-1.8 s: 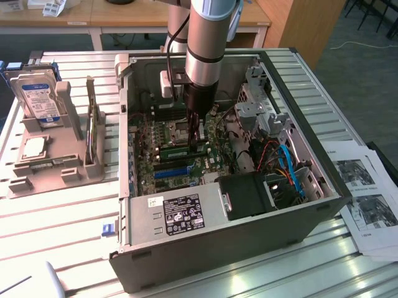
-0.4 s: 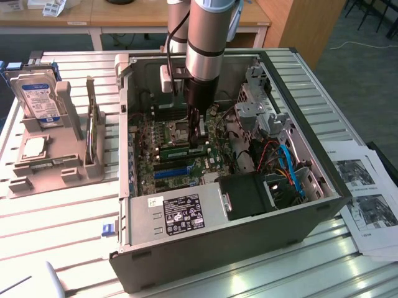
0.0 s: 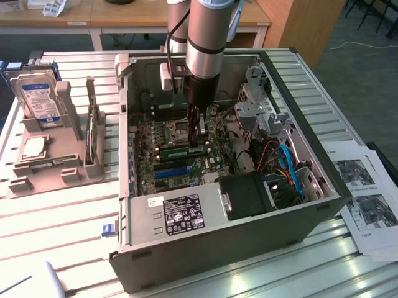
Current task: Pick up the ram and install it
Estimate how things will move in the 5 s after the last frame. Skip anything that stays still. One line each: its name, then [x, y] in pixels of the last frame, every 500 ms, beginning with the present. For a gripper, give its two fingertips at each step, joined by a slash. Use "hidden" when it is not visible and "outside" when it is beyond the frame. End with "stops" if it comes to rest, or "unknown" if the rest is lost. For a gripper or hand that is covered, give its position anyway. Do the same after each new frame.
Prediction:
black robot gripper: [193, 147]/[193, 142] [194, 146]/[193, 140] [194, 144]/[193, 139] [194, 142]/[193, 137] [194, 139]/[194, 133] [195, 136]/[194, 130] [195, 132]/[194, 127] [195, 128]/[195, 123] [196, 125]/[195, 119] [196, 120]/[196, 115] [197, 116]/[196, 110]

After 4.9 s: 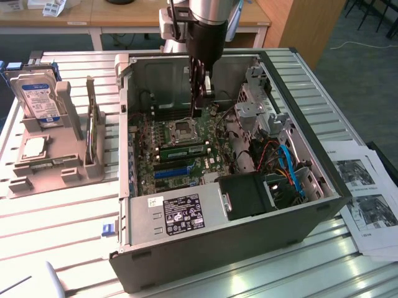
black robot gripper: [197, 117]/[196, 111] [197, 113]/[196, 108] [197, 112]/[197, 106] [197, 112]/[197, 106] [197, 111]/[197, 107] [197, 110]/[197, 108] [199, 109]/[199, 108] [203, 109]/[202, 107] [206, 108]/[206, 107] stops

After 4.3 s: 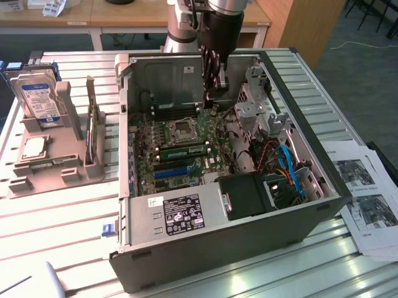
black robot gripper: [208, 108]/[208, 107] [208, 110]/[208, 109] [208, 112]/[207, 111] [208, 114]/[207, 113] [208, 116]/[207, 115] [208, 119]/[207, 117] [207, 122]/[207, 121] [207, 126]/[206, 124] [206, 129]/[205, 128] [206, 132]/[205, 131] [205, 135]/[205, 134]

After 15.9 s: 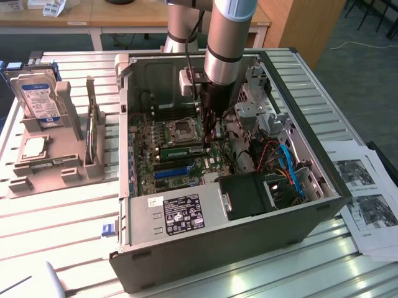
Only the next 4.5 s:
black robot gripper: [207, 148]/[206, 147] [207, 146]/[207, 145] [207, 145]/[207, 144] [208, 143]/[207, 142] [207, 142]/[206, 141] [202, 143]/[201, 142] [197, 143]/[197, 142] [192, 144]/[192, 143] [188, 145]/[187, 143] [183, 145]/[182, 144]

